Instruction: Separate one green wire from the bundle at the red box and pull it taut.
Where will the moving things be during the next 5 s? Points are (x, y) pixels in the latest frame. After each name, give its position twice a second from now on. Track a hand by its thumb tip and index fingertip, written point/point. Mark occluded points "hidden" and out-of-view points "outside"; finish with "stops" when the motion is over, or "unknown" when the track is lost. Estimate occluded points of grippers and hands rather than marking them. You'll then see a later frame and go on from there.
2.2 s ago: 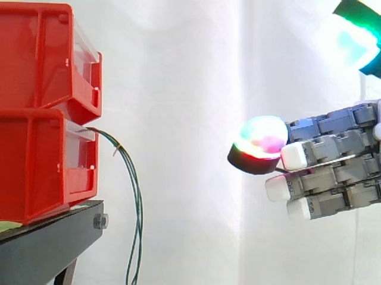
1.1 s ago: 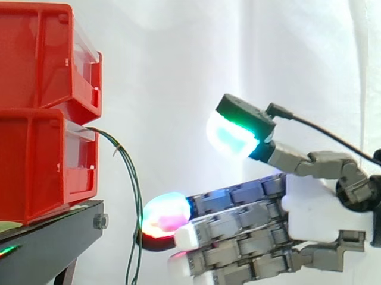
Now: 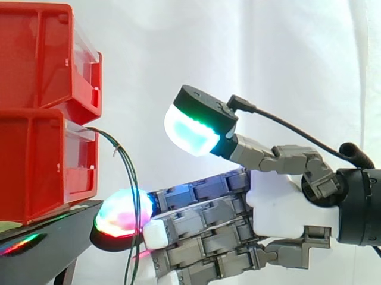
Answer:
single green wire: (138, 193) (138, 193) (139, 193) (139, 193) (138, 193) (139, 193) (138, 193) (134, 194) (131, 196) stops
tied green wire bundle: (135, 194) (136, 194) (136, 194) (136, 194) (136, 194) (134, 194) (126, 194) (123, 194) (125, 195) (121, 195) (118, 196)
five-fingered robot hand: (175, 134)/(118, 208) (175, 139)/(120, 212) (175, 143)/(121, 214) (175, 143)/(121, 212) (172, 157)/(117, 224) (167, 161)/(110, 229) (165, 155)/(103, 228) (166, 156)/(104, 229) (164, 179)/(104, 248) (154, 201)/(95, 268) (147, 184)/(84, 258)

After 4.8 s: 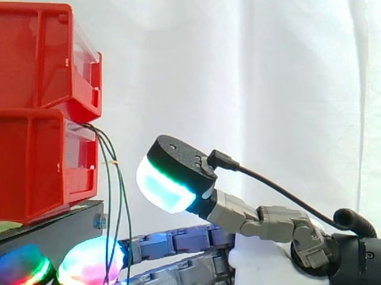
single green wire: (125, 196) (137, 194) (164, 186) (200, 177) (227, 168) (212, 166) (185, 161) (169, 159) (164, 158) (169, 148) (160, 154)
tied green wire bundle: (115, 196) (121, 196) (142, 189) (179, 182) (195, 175) (179, 173) (156, 166) (141, 164) (137, 162) (140, 157) (140, 162)
five-fingered robot hand: (148, 188)/(85, 259) (147, 178)/(82, 255) (155, 161)/(98, 241) (175, 154)/(134, 234) (185, 139)/(160, 212) (190, 116)/(162, 180) (183, 72)/(149, 134) (164, 82)/(132, 128) (148, 106)/(122, 125) (146, 105)/(126, 116) (151, 122)/(124, 117)

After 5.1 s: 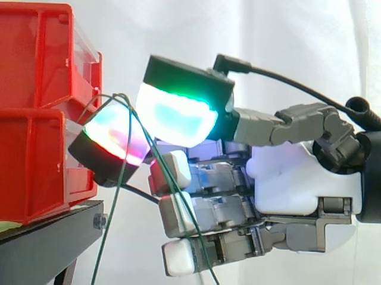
single green wire: (158, 156) (180, 162) (202, 168) (216, 173) (219, 174) (222, 175) (247, 159) (258, 154) (249, 172) (247, 175) (249, 169)
tied green wire bundle: (139, 163) (126, 176) (112, 190) (104, 198) (104, 198) (104, 198) (92, 198) (88, 199) (79, 199) (75, 199) (76, 199)
five-fingered robot hand: (152, 126)/(123, 118) (165, 132)/(142, 137) (177, 138)/(162, 157) (186, 143)/(174, 166) (188, 146)/(177, 161) (190, 149)/(179, 156) (194, 133)/(173, 164) (198, 124)/(167, 175) (195, 145)/(169, 166) (193, 144)/(171, 163) (190, 128)/(173, 164)

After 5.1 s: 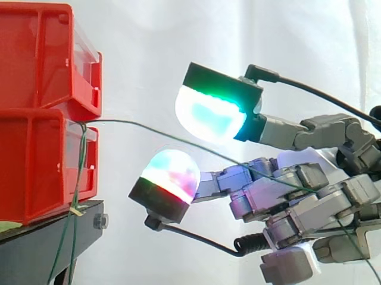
single green wire: (249, 168) (242, 178) (240, 177) (248, 173) (247, 176) (246, 178) (246, 177) (248, 174) (246, 181) (240, 191) (236, 193)
five-fingered robot hand: (190, 125)/(173, 164) (191, 149)/(174, 164) (186, 145)/(176, 164) (187, 129)/(176, 166) (189, 133)/(175, 166) (189, 141)/(176, 163) (187, 143)/(179, 160) (186, 132)/(179, 161) (191, 127)/(176, 165) (193, 141)/(174, 159) (191, 150)/(173, 150)

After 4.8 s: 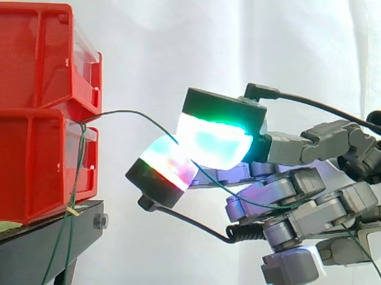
single green wire: (235, 195) (238, 191) (243, 186) (243, 183) (243, 179) stops
five-fingered robot hand: (193, 153)/(174, 149) (189, 146)/(172, 150) (193, 120)/(170, 166) (193, 118)/(170, 179) (192, 115)/(169, 191) (191, 127)/(172, 191) (188, 149)/(179, 178) (187, 154)/(181, 169) (188, 150)/(182, 165) (189, 146)/(182, 162) (189, 142)/(183, 162)

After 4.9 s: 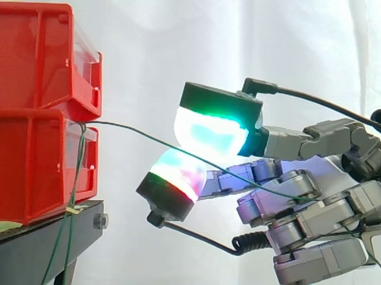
five-fingered robot hand: (189, 145)/(183, 161) (190, 128)/(183, 166) (196, 145)/(179, 160) (197, 163)/(177, 153) (193, 163)/(177, 153) (192, 149)/(177, 159) (193, 130)/(178, 166) (197, 147)/(178, 165) (196, 164)/(178, 162) (189, 153)/(176, 161) (188, 133)/(177, 163)

